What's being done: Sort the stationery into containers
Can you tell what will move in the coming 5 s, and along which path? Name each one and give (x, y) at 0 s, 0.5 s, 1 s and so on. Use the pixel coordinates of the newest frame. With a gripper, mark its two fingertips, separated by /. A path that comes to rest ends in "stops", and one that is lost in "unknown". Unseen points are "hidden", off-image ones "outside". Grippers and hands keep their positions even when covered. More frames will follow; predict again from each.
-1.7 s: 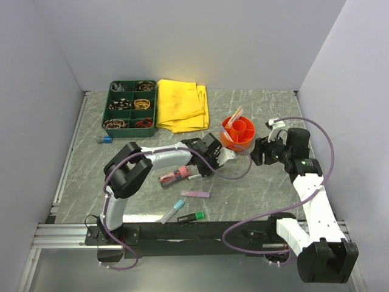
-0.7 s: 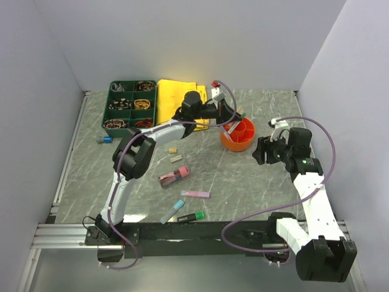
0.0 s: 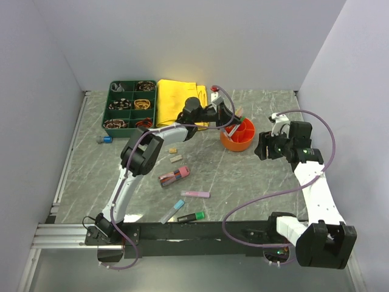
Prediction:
white marker with green cap: (236, 126) (229, 133) (227, 134) (227, 134) (227, 134) (227, 134) (227, 134) hidden (227, 134) stops
pink highlighter: (196, 194) (196, 194) (196, 194) (196, 194) (196, 194) (196, 193) (202, 182) (224, 148) (247, 124) (250, 128) (249, 133)
robot's left gripper: (241, 122)/(241, 122) (229, 128)/(230, 132) (222, 116)/(223, 124) (195, 170)/(196, 180) (200, 179)/(200, 190) (204, 187)/(203, 199) (207, 191)/(207, 194) (233, 128)/(233, 131) (255, 118)/(255, 121) (258, 121)/(258, 124) (257, 125)/(256, 133)

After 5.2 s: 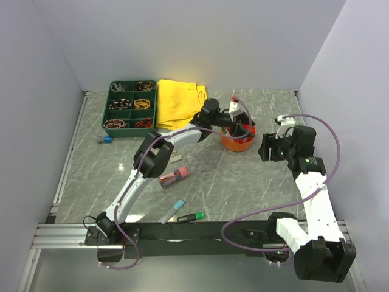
black highlighter with green cap: (191, 217) (191, 217) (191, 217) (191, 217) (191, 217) (191, 217) (194, 210) (214, 176) (242, 131) (246, 131) (247, 132)
robot's left gripper: (255, 125)/(254, 136) (230, 125)/(230, 142) (197, 162)/(200, 174) (190, 196)/(192, 210) (193, 202)/(197, 218) (196, 205)/(200, 219) (199, 213)/(200, 215) (230, 165)/(232, 168) (251, 128)/(252, 132) (255, 122)/(256, 126) (256, 128)/(257, 132)
robot's right gripper: (259, 151)/(273, 148) (258, 148)/(272, 145) (256, 146)/(270, 142) (262, 142)/(278, 138) (269, 144)/(287, 142) (271, 147)/(289, 145) (270, 149)/(288, 147) (271, 148)/(290, 146) (272, 144)/(290, 142) stops

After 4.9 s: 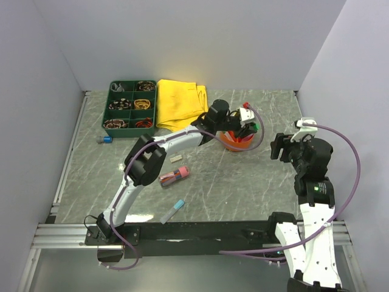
light blue highlighter: (173, 212) (173, 212) (173, 212) (173, 212) (173, 212) (173, 212) (171, 212) (195, 177) (233, 130) (246, 121) (247, 123)
robot's left gripper: (256, 128)/(256, 131) (255, 125)/(257, 137) (223, 119)/(229, 136) (170, 188)/(180, 198) (176, 194)/(186, 205) (174, 197)/(184, 206) (175, 199)/(182, 206) (189, 191)/(190, 192) (244, 120)/(244, 121) (253, 116)/(253, 117) (253, 118)/(253, 119)
robot's right gripper: (272, 142)/(290, 141) (271, 142)/(289, 141) (269, 145)/(286, 143) (264, 146)/(280, 144) (264, 147)/(281, 145) (264, 147)/(280, 145) (263, 148)/(280, 145) (264, 148)/(281, 145) (270, 143)/(287, 141) stops

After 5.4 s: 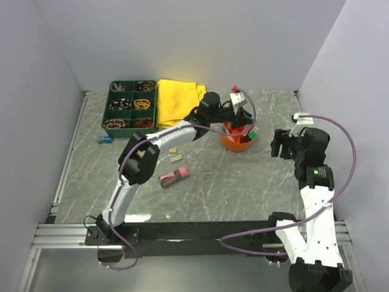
light blue highlighter: (247, 124) (249, 134) (250, 135) stops
robot's left gripper: (254, 120)/(254, 121) (253, 129)/(253, 130) (246, 129)/(249, 139) (243, 121)/(248, 135) (207, 105)/(216, 122) (163, 126)/(171, 139) (167, 135)/(174, 146) (174, 141)/(180, 152) (176, 148)/(181, 158) (178, 150)/(182, 159) (181, 156)/(184, 164)
robot's right gripper: (272, 143)/(290, 143) (272, 144)/(290, 143) (272, 144)/(289, 143) (270, 145)/(288, 144) (262, 138)/(276, 137) (256, 132)/(268, 132) (258, 124)/(270, 123) (259, 119)/(270, 118) (259, 119)/(271, 119) stops

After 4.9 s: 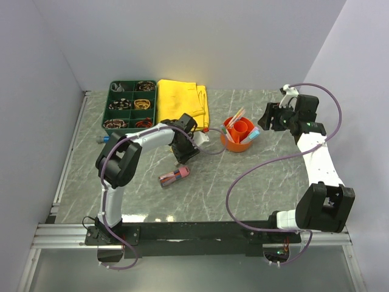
robot's left gripper: (181, 156)/(184, 164) (184, 161)/(184, 161) (221, 117)/(221, 117) (256, 109)/(256, 110) (256, 116)/(256, 116) (255, 115)/(255, 118) (253, 113)/(255, 120) (221, 116)/(224, 129) (172, 138)/(173, 151) (170, 133)/(170, 144) (135, 111)/(147, 120)
robot's right gripper: (259, 122)/(271, 121) (259, 122)/(271, 121) (262, 123)/(275, 122) (269, 124)/(282, 124) (271, 129)/(285, 130) (271, 132)/(285, 133) (271, 133)/(285, 134) (271, 134)/(284, 134) (265, 138)/(278, 138) (249, 140)/(261, 135) (194, 125)/(201, 118)

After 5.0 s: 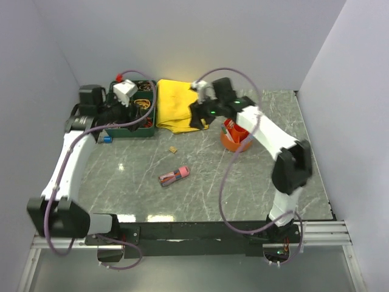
robot's left gripper: (132, 110)/(145, 120) (107, 123)/(124, 128) (107, 127)/(124, 131) (107, 129)/(124, 132) (108, 130)/(125, 133) (116, 129)/(131, 132) (121, 112)/(135, 116) (121, 113)/(135, 117) (119, 112)/(134, 116) (118, 112)/(133, 117) (101, 137)/(108, 153)
robot's right gripper: (190, 126)/(198, 118) (174, 149)/(181, 139) (171, 152)/(178, 142) (168, 153)/(174, 143) (171, 151)/(172, 150) (187, 114)/(189, 112) (242, 111)/(244, 109) (248, 119)/(250, 118) (247, 122)/(253, 120) (246, 122)/(253, 120) (245, 114)/(252, 111)

